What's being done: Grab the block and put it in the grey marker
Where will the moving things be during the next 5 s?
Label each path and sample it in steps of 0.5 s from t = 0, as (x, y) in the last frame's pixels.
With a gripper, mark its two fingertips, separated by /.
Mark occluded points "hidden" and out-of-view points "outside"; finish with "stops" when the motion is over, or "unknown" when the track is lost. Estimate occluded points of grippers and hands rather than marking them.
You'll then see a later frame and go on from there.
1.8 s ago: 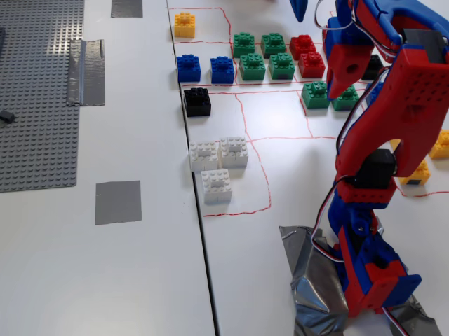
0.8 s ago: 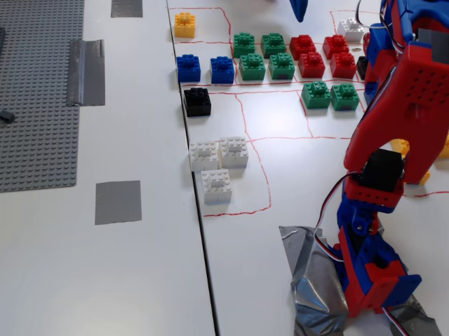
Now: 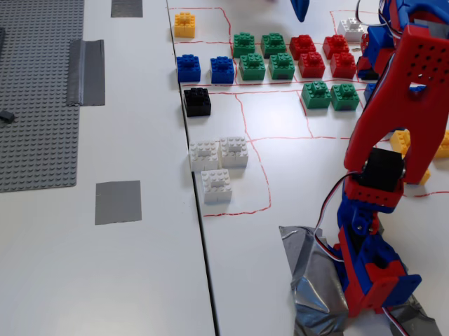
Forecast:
green block: (344, 97) (344, 97) (344, 97) (344, 97) (343, 97) (341, 96) (341, 99) (324, 88) (303, 73) (275, 63) (221, 74)
right gripper: (362, 77)/(378, 97) (348, 74)/(368, 99) (345, 79)/(363, 105) (341, 82)/(357, 110) (336, 83)/(350, 114) (335, 85)/(347, 110) (336, 91)/(347, 113) (319, 80)/(332, 101) (299, 65)/(313, 86) (270, 54)/(288, 76) (211, 64)/(237, 86)
left gripper: (300, 20)/(302, 21) (289, 15)/(292, 16) (290, 20)/(293, 20) (293, 25)/(296, 26) (297, 32)/(300, 34) (295, 29)/(297, 30) (292, 21)/(295, 22) stops

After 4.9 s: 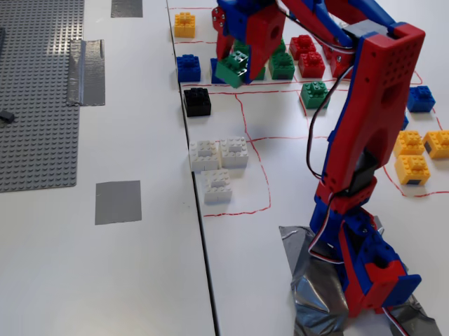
green block: (232, 69) (178, 94) (157, 125) (136, 156) (118, 182) (117, 188) (121, 193) stops
right gripper: (223, 60)/(248, 82) (163, 87)/(196, 108) (143, 119)/(175, 137) (122, 150)/(155, 166) (105, 175)/(138, 191) (101, 179)/(136, 195) (98, 179)/(136, 193) (113, 169)/(137, 177) (156, 123)/(162, 128) (216, 73)/(221, 79) (274, 60)/(279, 66)
left gripper: (291, 19)/(294, 20) (291, 19)/(294, 20) (291, 19)/(294, 20) (291, 19)/(294, 20) (291, 19)/(294, 20) (291, 19)/(294, 20) (291, 19)/(294, 19) (281, 15)/(284, 15) (248, 3)/(250, 4) outside (229, 50)/(232, 52)

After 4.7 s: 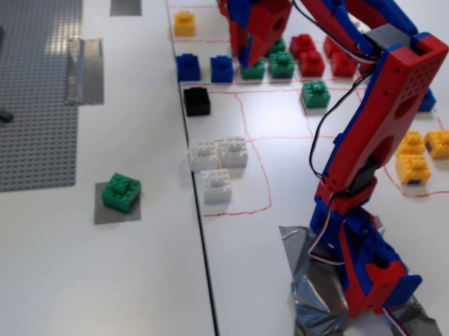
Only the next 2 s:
right gripper: (242, 61)/(247, 66) (295, 59)/(300, 65) (316, 63)/(319, 69) (333, 67)/(336, 72) (335, 68)/(339, 73)
left gripper: outside (229, 50)/(232, 52) (229, 58)/(232, 65) (228, 65)/(232, 77) (227, 68)/(230, 83)

